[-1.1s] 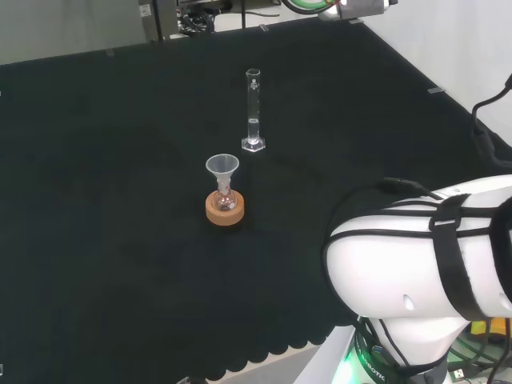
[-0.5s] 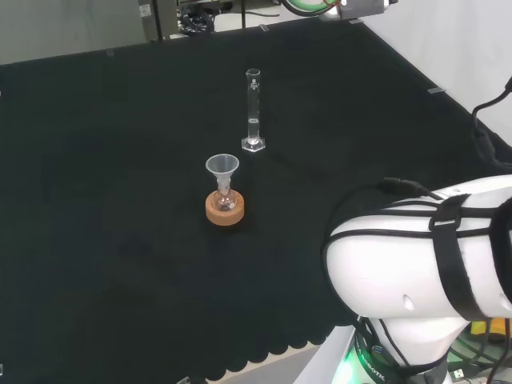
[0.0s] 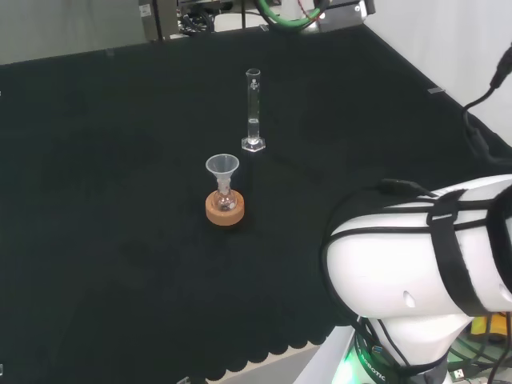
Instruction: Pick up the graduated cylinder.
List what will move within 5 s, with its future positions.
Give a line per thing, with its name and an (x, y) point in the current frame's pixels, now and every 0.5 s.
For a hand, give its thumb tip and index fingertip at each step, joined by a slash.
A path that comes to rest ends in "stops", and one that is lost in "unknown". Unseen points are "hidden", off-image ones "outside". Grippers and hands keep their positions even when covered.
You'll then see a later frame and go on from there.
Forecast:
robot hand: outside outside outside outside outside outside (268, 43)/(278, 14) (263, 79)/(265, 44) (264, 91)/(263, 54) (263, 97)/(260, 62) (257, 105)/(251, 71)

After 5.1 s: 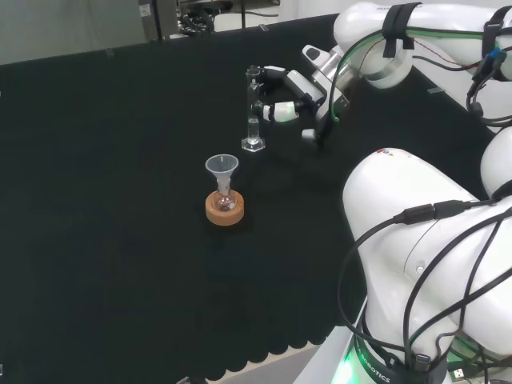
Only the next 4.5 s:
glass graduated cylinder: (254, 112) (254, 112) (254, 112) (254, 112) (254, 112) (254, 112) (256, 112) (258, 112) (262, 107) (262, 104)
robot hand: (255, 107)/(249, 73) (248, 113)/(242, 82) (247, 114)/(241, 85) (248, 114)/(241, 88) (248, 114)/(241, 90) (248, 113)/(242, 93) (249, 113)/(244, 97) (250, 113)/(246, 101) (252, 108)/(249, 96) (252, 106)/(249, 94)

